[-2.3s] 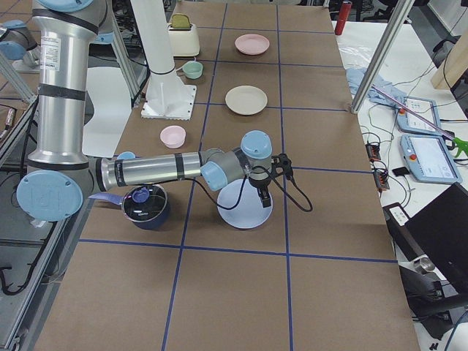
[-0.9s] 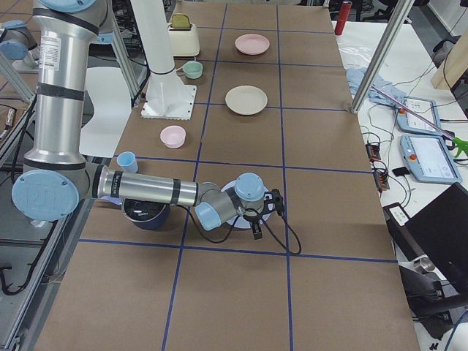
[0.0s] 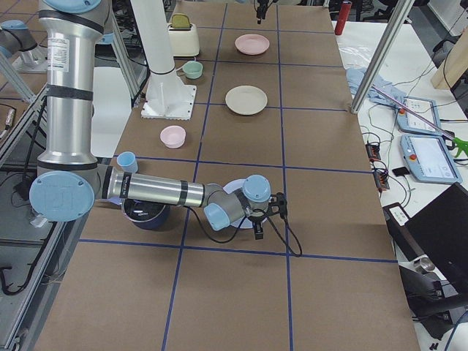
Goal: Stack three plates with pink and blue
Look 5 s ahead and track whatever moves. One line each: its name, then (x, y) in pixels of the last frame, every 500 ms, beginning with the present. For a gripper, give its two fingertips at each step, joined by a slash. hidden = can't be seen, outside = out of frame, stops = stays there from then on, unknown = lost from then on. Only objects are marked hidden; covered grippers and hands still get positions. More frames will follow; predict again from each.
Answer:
pink plate: (252, 44) (252, 44) (251, 45) (251, 47) (250, 53) (246, 73) (246, 93) (246, 99) stops
light blue plate: (245, 204) (245, 204) (245, 204) (245, 204) (245, 204) (245, 204) (245, 204) (245, 204) (244, 202) (243, 199) (244, 186)
left gripper: (259, 239)/(259, 235) (260, 237)/(260, 232) (261, 234)/(260, 230) (261, 231)/(260, 228) (261, 230)/(260, 226) (259, 231)/(259, 227) (258, 231)/(258, 227) (255, 234)/(255, 230) (252, 235)/(252, 230) (250, 233)/(249, 229) (249, 219)/(248, 215)
right gripper: (259, 24)/(260, 22) (252, 35)/(253, 33) (252, 37)/(252, 35) (253, 38)/(253, 36) (252, 44)/(252, 42) (247, 63)/(248, 61) (244, 73)/(245, 72) (246, 71)/(247, 70) (249, 67)/(249, 65) (250, 65)/(251, 63) (253, 61)/(253, 58)

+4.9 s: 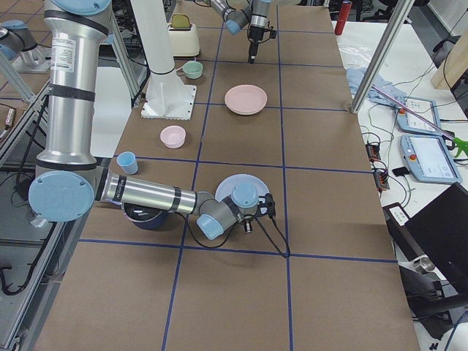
light blue plate: (242, 197) (248, 156) (254, 115) (252, 92) (248, 88) (247, 93) (245, 97) stops
left gripper: (249, 233)/(248, 228) (250, 184)/(250, 180) (252, 136)/(252, 133) (247, 109)/(247, 106) (245, 106)/(245, 103) (245, 113)/(245, 110) (246, 121)/(246, 117) (254, 168)/(254, 165) (261, 205)/(261, 201) (263, 213)/(263, 209) (264, 222)/(264, 218)
right gripper: (251, 64)/(252, 61) (258, 53)/(258, 51) (265, 43)/(265, 40) (267, 39)/(267, 37) (268, 39)/(268, 36) (269, 37)/(269, 35) (270, 35)/(270, 33) (270, 21)/(270, 19) (271, 12)/(271, 10) outside outside

